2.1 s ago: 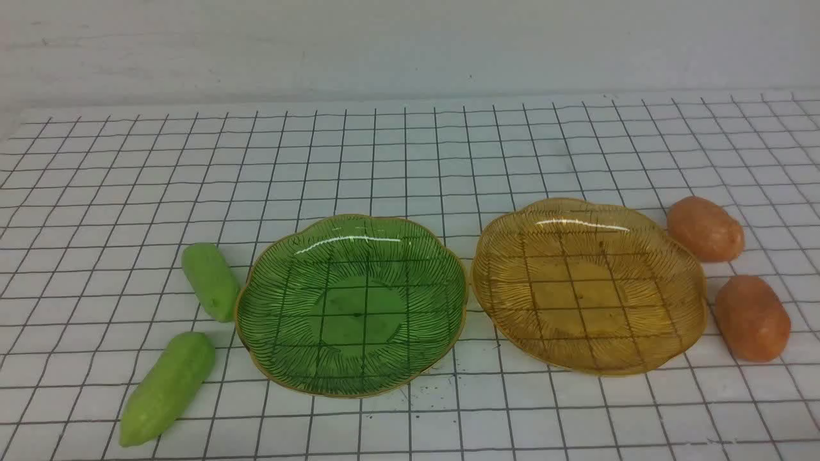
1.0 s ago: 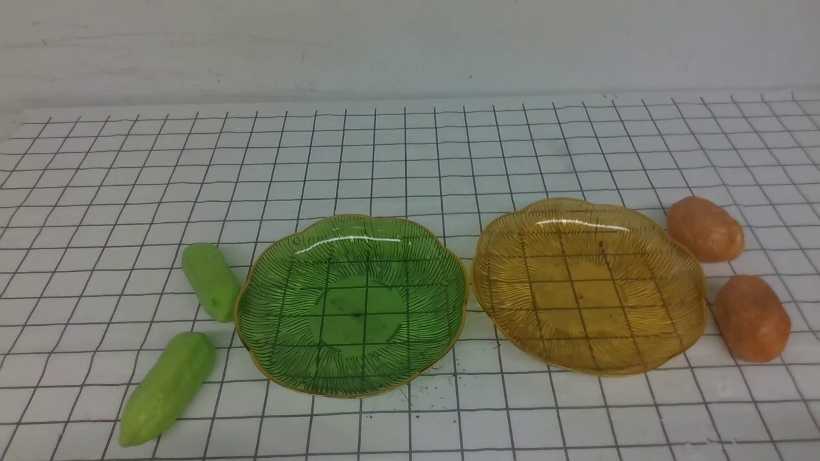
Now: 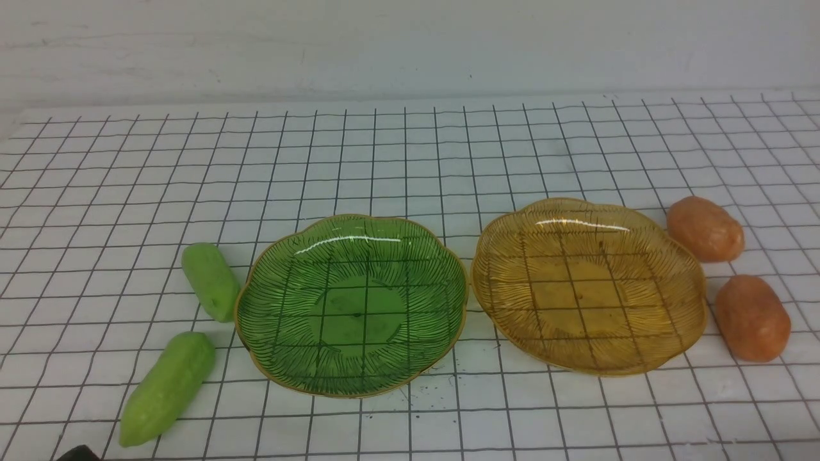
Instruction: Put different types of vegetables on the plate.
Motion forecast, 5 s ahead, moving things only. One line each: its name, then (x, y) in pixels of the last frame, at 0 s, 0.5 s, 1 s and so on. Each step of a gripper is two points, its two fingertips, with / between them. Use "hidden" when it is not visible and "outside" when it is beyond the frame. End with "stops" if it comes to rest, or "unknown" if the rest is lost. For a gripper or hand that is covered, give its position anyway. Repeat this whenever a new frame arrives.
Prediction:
brown potato: (752, 318) (752, 318) (752, 318) (752, 318) (752, 317) (729, 302) (674, 266) (629, 246) (626, 279) (634, 263) (633, 263)
brown potato: (705, 229) (705, 229) (705, 229) (705, 229) (705, 229) (705, 229) (705, 229) (705, 229) (705, 229) (708, 226) (726, 212)
robot's left gripper: outside (86, 433)/(86, 433) (145, 386)/(146, 386) (243, 378)/(244, 378) (245, 386)/(253, 384) stops
robot's right gripper: outside outside outside (817, 287)/outside (732, 301)/(796, 303) (727, 324)/(785, 320) (753, 234)/(819, 237) (600, 257)/(649, 250) (600, 263)/(657, 255) (695, 190)/(757, 188) (689, 227)/(740, 231)

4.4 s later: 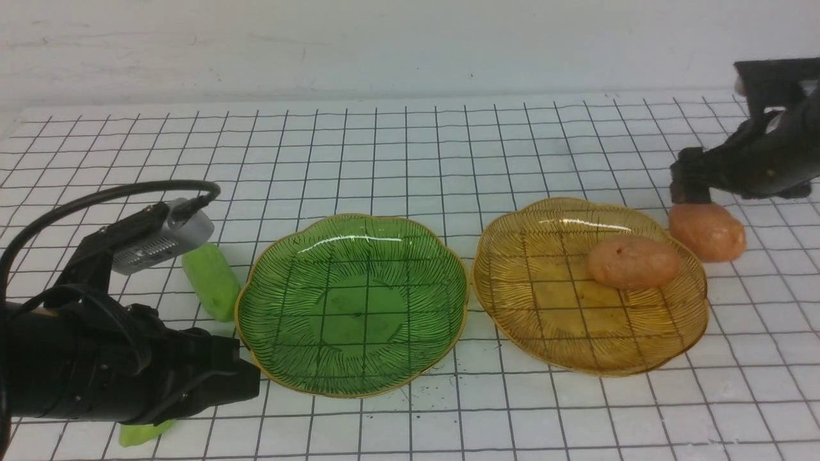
green cucumber: (168, 388) (168, 388) (168, 388) (168, 388) (168, 388) (168, 388) (168, 388) (168, 390) (170, 393) (191, 382) (293, 314)
brown potato: (705, 229) (723, 215) (741, 201) (721, 227) (641, 300) (620, 316) stops
robot's left gripper: (243, 385)/(254, 383) (243, 385)/(254, 383) (241, 387)/(252, 385) (232, 393)/(243, 391) (230, 393)/(241, 392) (228, 394)/(240, 393) (169, 399)/(186, 398) (127, 362)/(180, 366) (152, 381)/(200, 388) (142, 417)/(183, 420) (253, 287)/(288, 271)
robot's right gripper: (679, 195)/(741, 190) (690, 228)/(743, 232) (708, 220)/(758, 225) (700, 261)/(753, 269) (616, 302)/(666, 300) (628, 276)/(674, 274) (687, 299)/(687, 299) (737, 386)/(737, 386) (737, 386)/(737, 386) (736, 383)/(736, 383) (727, 368)/(728, 368)

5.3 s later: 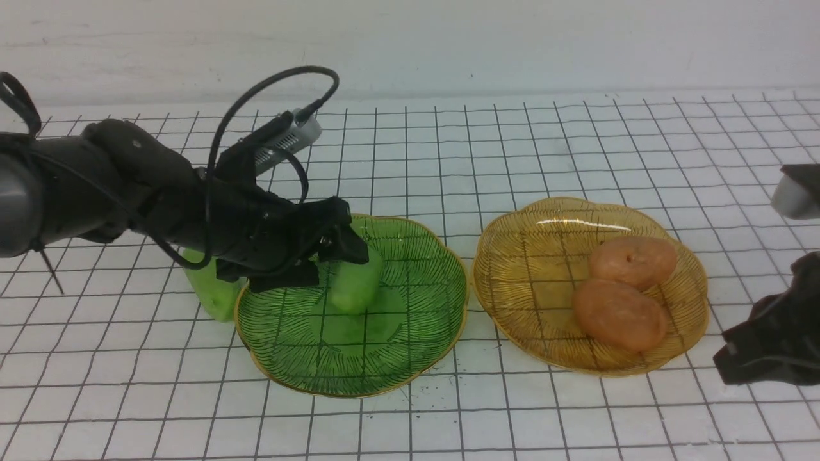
green cucumber: (355, 273) (370, 288) (362, 294) (349, 294) stops
green cucumber: (213, 280) (213, 280) (213, 281) (210, 286) (197, 273) (238, 286) (301, 319) stops
robot's left gripper: (323, 275)/(363, 256) (220, 235)/(268, 205) (182, 278)/(213, 248) (203, 288)/(225, 263) (139, 258)/(171, 241) (259, 286)/(295, 281) (293, 303)/(330, 299) (269, 275)/(322, 277) (290, 276)/(299, 276) (294, 278)/(294, 278) (289, 223)/(289, 223)
robot's right gripper: (727, 367)/(727, 367) (727, 366)/(727, 366) (726, 363)/(726, 363) (725, 363)/(726, 363) (724, 359)/(724, 359) (711, 336)/(712, 336) (713, 338)/(713, 338) outside outside outside outside

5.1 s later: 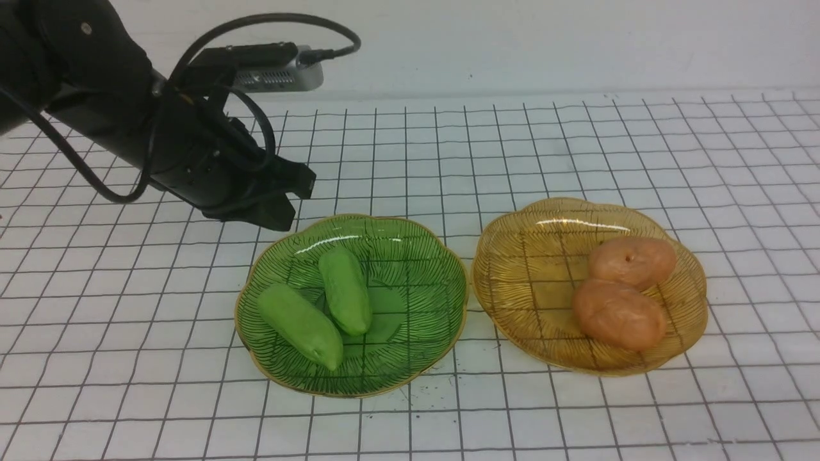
robot's left gripper: (288, 222)/(288, 222) (222, 241)/(222, 241) (111, 338)/(111, 339) (80, 432)/(80, 432) (95, 334)/(95, 334) (96, 334)/(96, 334) (81, 353)/(81, 353) (35, 456)/(36, 456) outside outside outside

